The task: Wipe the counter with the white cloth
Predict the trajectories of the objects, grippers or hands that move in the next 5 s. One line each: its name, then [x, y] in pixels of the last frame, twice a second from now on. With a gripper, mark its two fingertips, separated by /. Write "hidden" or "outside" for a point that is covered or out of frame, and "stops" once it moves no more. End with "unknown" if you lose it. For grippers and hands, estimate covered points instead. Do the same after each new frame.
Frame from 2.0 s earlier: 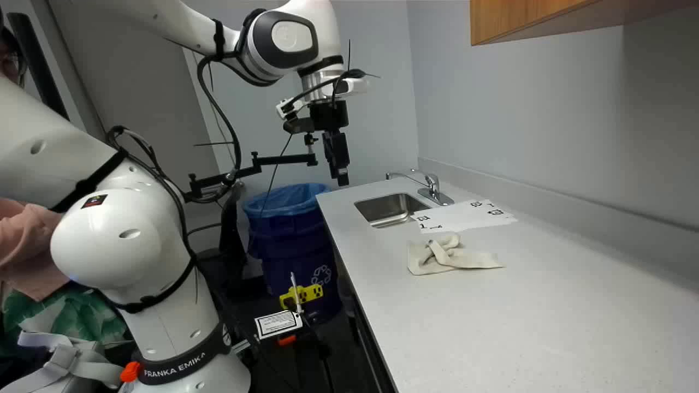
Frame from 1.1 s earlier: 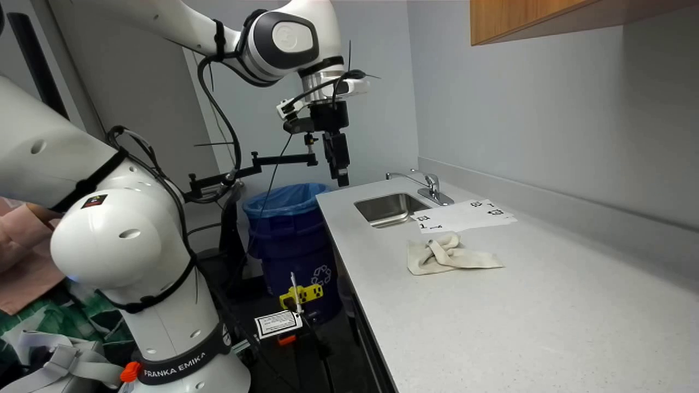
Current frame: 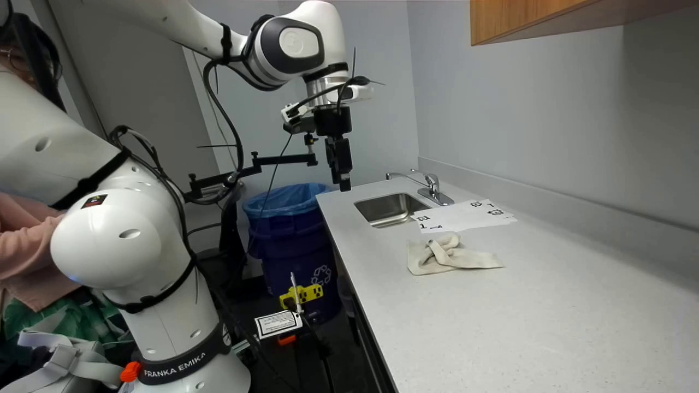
gripper: [347, 190]/[339, 183] [364, 196]/[354, 189] [389, 203]/[375, 196] [418, 213]/[400, 207] [433, 223]/[414, 217] [434, 224]/[414, 217] [450, 243]/[430, 233] [450, 257]/[429, 246] [450, 254]/[429, 245] [455, 256]/[443, 251] [460, 255]/[457, 254]

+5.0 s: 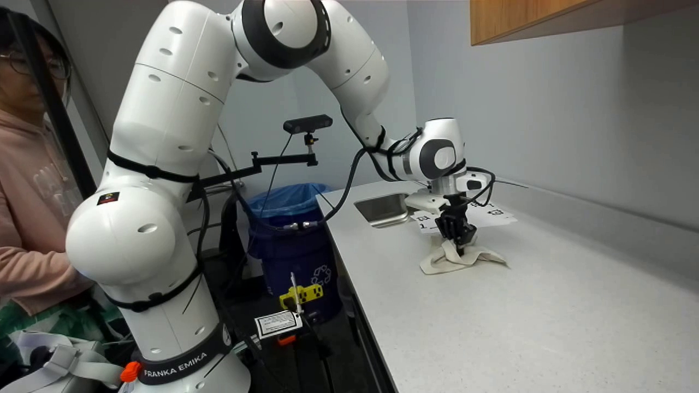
white cloth: [459, 257] [465, 259] [469, 261] [493, 274] [509, 291] [523, 309] [526, 316] [530, 320] [550, 337] [567, 356] [563, 351]
gripper: [460, 255]/[457, 254] [470, 259]/[467, 257] [471, 259]/[467, 258] [494, 272]/[490, 270] [518, 294]/[515, 291] [525, 308]/[523, 305] [527, 315]/[525, 312] [530, 317]/[527, 313] [551, 334]/[548, 330] [573, 359]/[571, 354] [569, 354]/[567, 350]

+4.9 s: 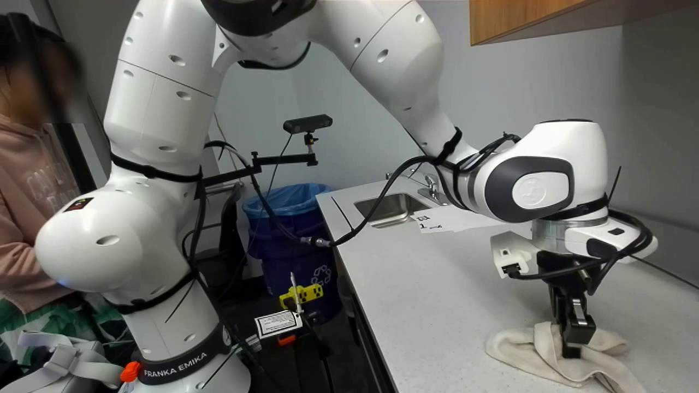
white cloth: [568, 357] [530, 314] [522, 305] [558, 340] [581, 364] [563, 344] [535, 317] [545, 329] [578, 366] [568, 357] [538, 324]
gripper: [572, 358]/[570, 353] [534, 314]/[532, 310] [521, 302]/[519, 298] [561, 337]/[558, 332] [592, 374]/[589, 368] [566, 341]/[563, 336] [538, 316]/[535, 312] [547, 327]/[544, 322] [586, 373]/[583, 368] [576, 362]/[574, 356] [535, 318]/[532, 314]

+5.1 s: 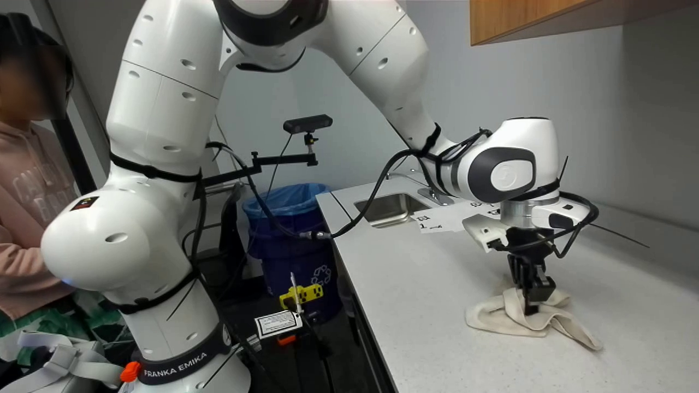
white cloth: [530, 316] [548, 334] [598, 384] [576, 361] [525, 309] [494, 298] [489, 301] [491, 307] [492, 313] stops
gripper: [532, 315]/[529, 311] [551, 333]/[549, 329] outside/[602, 390] [586, 369]/[583, 363] [530, 311]/[527, 307] [498, 296]/[495, 293] [479, 296]/[476, 293] [489, 310]/[473, 299] [509, 318]/[478, 296] [515, 307]/[483, 285] [497, 292]/[467, 270]

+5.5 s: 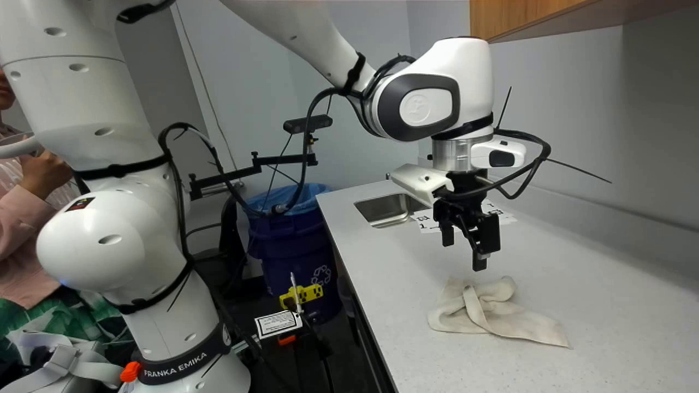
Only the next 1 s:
gripper: [479, 269]/[450, 247] [485, 249]/[452, 229] [482, 246]/[450, 227]

